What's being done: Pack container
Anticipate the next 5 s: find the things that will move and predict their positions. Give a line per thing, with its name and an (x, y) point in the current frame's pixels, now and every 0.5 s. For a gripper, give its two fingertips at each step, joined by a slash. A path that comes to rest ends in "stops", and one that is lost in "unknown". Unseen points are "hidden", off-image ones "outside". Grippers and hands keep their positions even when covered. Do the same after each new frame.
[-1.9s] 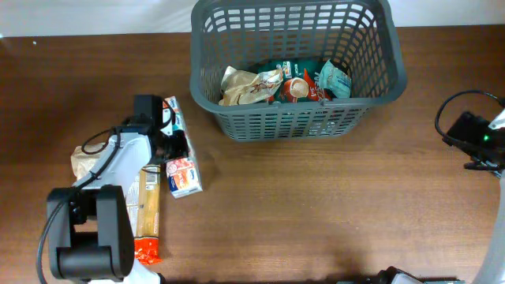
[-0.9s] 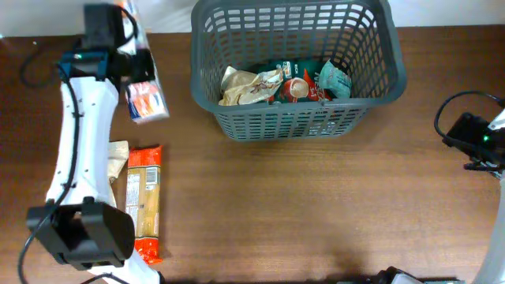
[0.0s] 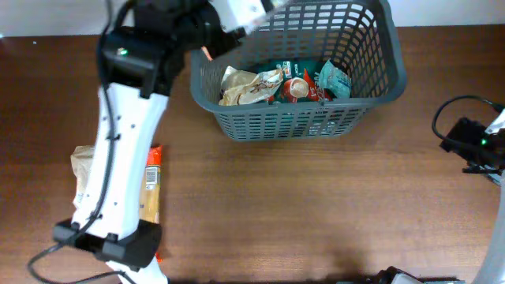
blue multicoloured tissue pack: (241, 24) (274, 73) (284, 93) (280, 94) stops
orange spaghetti packet: (143, 204) (143, 204) (143, 204) (143, 204) (143, 204) (143, 204) (142, 202) (142, 153) (143, 40) (270, 49) (276, 57)
robot's left gripper: (249, 6)/(251, 10) (275, 62)/(277, 80) (232, 20)/(250, 57) (95, 94)/(134, 105) (135, 182)/(162, 181) (129, 192)/(155, 189) (140, 193)/(144, 192) (141, 150)/(142, 150) (130, 10)/(132, 10) (284, 38)/(284, 39) (283, 34)/(290, 62)
robot's right gripper: (448, 140)/(482, 163) (444, 148)/(478, 171) (443, 151)/(478, 173) stops

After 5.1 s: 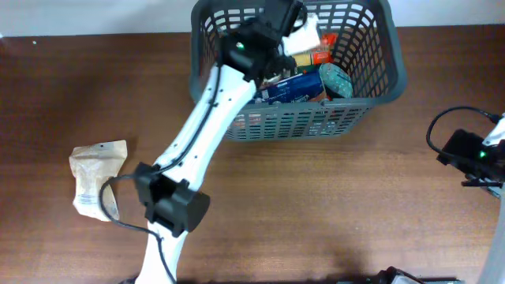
beige paper pouch: (98, 180) (98, 180) (98, 180) (98, 180) (100, 178) (109, 144) (140, 11) (270, 38) (260, 72) (254, 73) (254, 73)
robot's left gripper: (266, 21)/(280, 53) (74, 34)/(121, 49) (71, 159)/(104, 157) (78, 178)/(105, 176) (88, 189)/(115, 185) (97, 154)/(100, 154) outside (267, 28)/(268, 33) (249, 36)/(267, 72) outside/(133, 1) outside/(33, 50)
robot's right gripper: (444, 152)/(479, 174) (442, 151)/(477, 174) (442, 151)/(477, 173) (443, 149)/(478, 171) (443, 149)/(478, 171) (443, 149)/(478, 171) (442, 150)/(477, 172) (442, 151)/(477, 173) (442, 152)/(476, 173) (471, 122)/outside (442, 91)/(488, 102)

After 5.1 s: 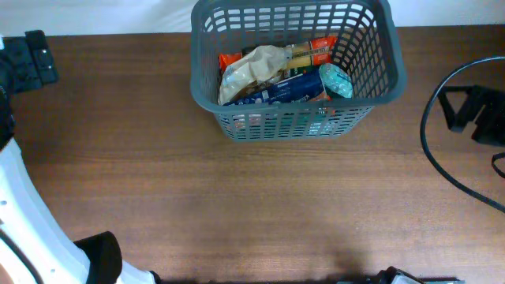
robot's left gripper: outside/(35, 50) outside/(40, 58) outside/(40, 58) outside/(41, 61) outside/(42, 62) outside/(42, 62) outside/(42, 62) outside/(42, 62) outside/(43, 64) (17, 122)/(90, 113) (111, 166)/(161, 168)
robot's right gripper: (441, 91)/(486, 100) (439, 88)/(482, 98) (455, 58)/outside (385, 151)/(442, 136) (355, 178)/(398, 166) (359, 177)/(401, 171) (356, 180)/(397, 174) stops

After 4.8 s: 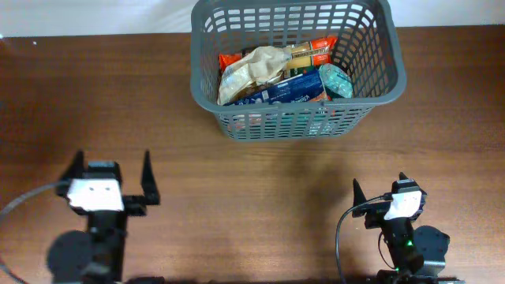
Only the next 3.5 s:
robot's left gripper: (88, 151)/(144, 151) (128, 177)/(173, 179) (136, 182)/(178, 184) stops

